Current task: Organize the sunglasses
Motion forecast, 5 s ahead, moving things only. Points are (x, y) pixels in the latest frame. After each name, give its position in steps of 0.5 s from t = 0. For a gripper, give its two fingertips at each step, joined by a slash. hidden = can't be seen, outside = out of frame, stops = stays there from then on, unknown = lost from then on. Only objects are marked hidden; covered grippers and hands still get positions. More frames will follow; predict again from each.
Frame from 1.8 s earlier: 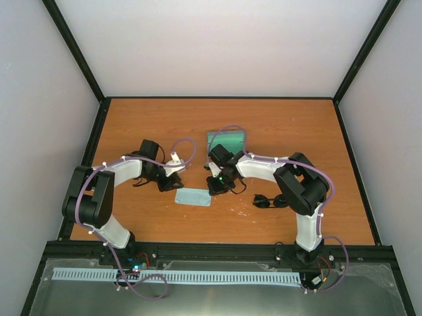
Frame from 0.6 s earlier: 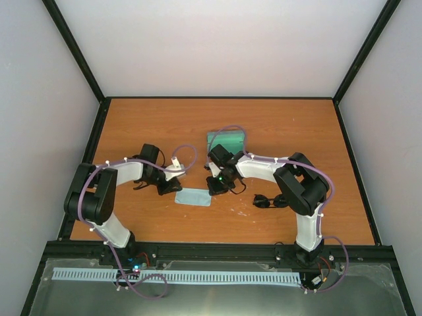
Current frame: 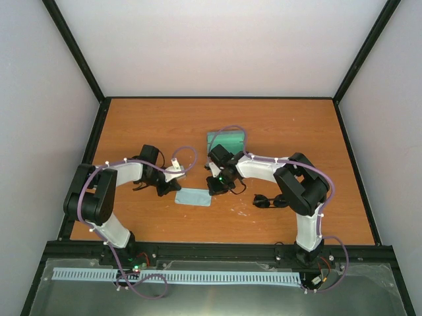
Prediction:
light blue cleaning cloth: (193, 197) (194, 195) (199, 188) (207, 179) (216, 169) (222, 159) (225, 155) (225, 153) (226, 152) stops
robot's left gripper: (180, 189)/(180, 189) (181, 185)/(182, 186) (186, 177)/(186, 177) (198, 173)/(198, 173) (205, 161)/(205, 161) (212, 155)/(212, 155) (214, 150)/(214, 150) (215, 147)/(215, 147) (214, 147)/(214, 147) (213, 145)/(213, 145) (212, 142)/(212, 142)
robot's right gripper: (210, 194)/(211, 194) (211, 192)/(211, 192) (216, 186)/(217, 186) (225, 178)/(225, 178) (232, 165)/(232, 165) (234, 155)/(235, 155) (237, 151)/(238, 151) (238, 149)/(239, 148) (239, 146)/(239, 146) stops

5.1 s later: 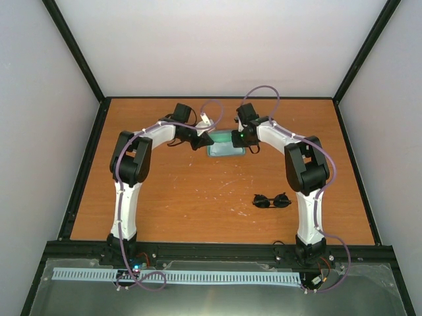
robot's right gripper: (237, 143)/(238, 143) (237, 142)/(238, 142) (239, 150)/(240, 150) (240, 148)/(240, 148) (240, 144)/(241, 144) (241, 147)/(241, 147) (240, 147)/(241, 147) (239, 148)/(241, 149) (237, 147)/(245, 148) (244, 141)/(252, 142) (274, 185)/(282, 190)

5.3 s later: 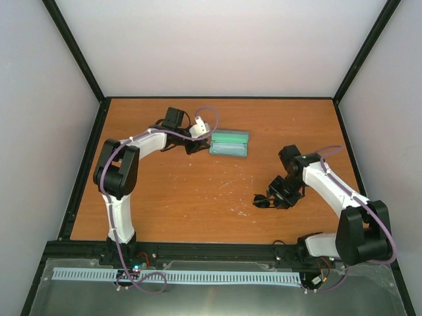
black sunglasses: (272, 201) (272, 201) (271, 200) (273, 191) (265, 163) hidden (236, 145) (230, 146) (229, 148) stops
robot's left gripper: (207, 141)/(209, 147) (202, 142)/(205, 148) (199, 142)/(202, 147) (199, 139)/(201, 145) (198, 140)/(200, 146) (194, 139)/(196, 144) (182, 134)/(184, 139) (180, 134)/(183, 138) (179, 135)/(181, 139) stops
robot's right gripper: (268, 199)/(277, 207) (269, 196)/(275, 203) (269, 197)/(273, 202) (272, 192)/(273, 193) (266, 163)/(267, 163) (259, 141)/(259, 141) (244, 145)/(244, 144) (235, 145)/(235, 144) stops

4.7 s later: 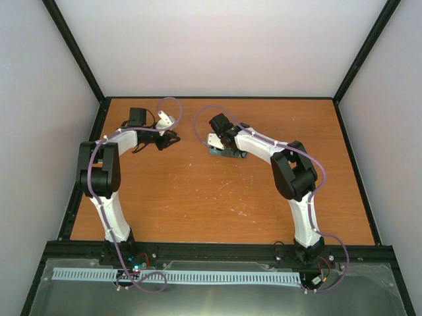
robot's left gripper: (176, 135)/(179, 139) (176, 134)/(179, 139) (175, 134)/(178, 138) (175, 134)/(178, 138) (175, 134)/(178, 138) (175, 136)/(178, 140) (176, 138)/(178, 142) (190, 125)/(193, 129) (188, 131)/(190, 135) (184, 131)/(187, 135) (183, 131)/(186, 135)
robot's right gripper: (232, 146)/(232, 146) (232, 147)/(232, 145) (231, 149)/(232, 144) (230, 147)/(231, 142) (229, 147)/(231, 140) (228, 139)/(228, 138) (234, 154)/(234, 154) (231, 155)/(231, 154) (225, 149)/(226, 148) (225, 143)/(226, 142) (228, 141)/(228, 141)

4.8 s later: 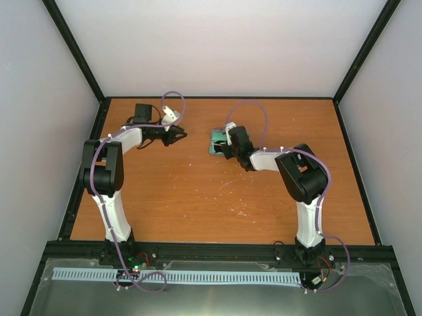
robot's left gripper: (183, 131)/(185, 135) (183, 131)/(186, 135) (183, 131)/(186, 134) (188, 126)/(190, 129) (204, 118)/(205, 120) (211, 132)/(213, 134) (212, 146)/(214, 149) (215, 149)/(217, 151) (219, 137)/(221, 139) (222, 136)/(224, 138) (227, 135)/(228, 137)
robot's right gripper: (228, 142)/(229, 141) (227, 142)/(227, 142) (229, 142)/(229, 142) (244, 136)/(245, 136) (263, 161)/(263, 161) (252, 162)/(253, 162) (246, 155)/(246, 156) (247, 155)/(248, 155) (247, 151)/(247, 151) (243, 150)/(243, 150) (242, 149)/(243, 150)

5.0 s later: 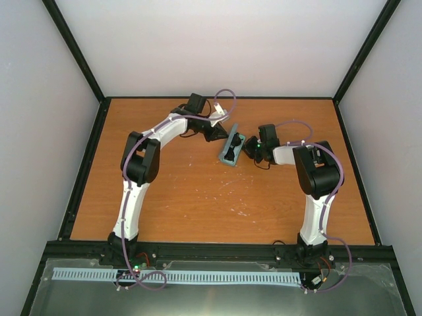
green-lined grey glasses case: (232, 145) (233, 145) (232, 146) (233, 148) (233, 151) (233, 151) (233, 151) (233, 151) (223, 151) stops
robot's left gripper: (227, 135)/(228, 137) (229, 136)/(231, 138) (230, 136)/(231, 139) (231, 142)/(232, 144) (236, 149)/(236, 152) (233, 133)/(234, 136) (237, 153)/(238, 155) (233, 154)/(235, 159) (217, 138)/(220, 143) (208, 135)/(212, 141) (193, 133)/(198, 136)
robot's right gripper: (242, 149)/(243, 150) (242, 150)/(243, 150) (242, 149)/(243, 150) (243, 150)/(243, 151) (242, 152)/(243, 153) (260, 159)/(260, 160) (262, 160)/(262, 160) (248, 156)/(248, 156) (227, 162)/(228, 162) (235, 163)/(237, 163) (271, 161)/(272, 161)

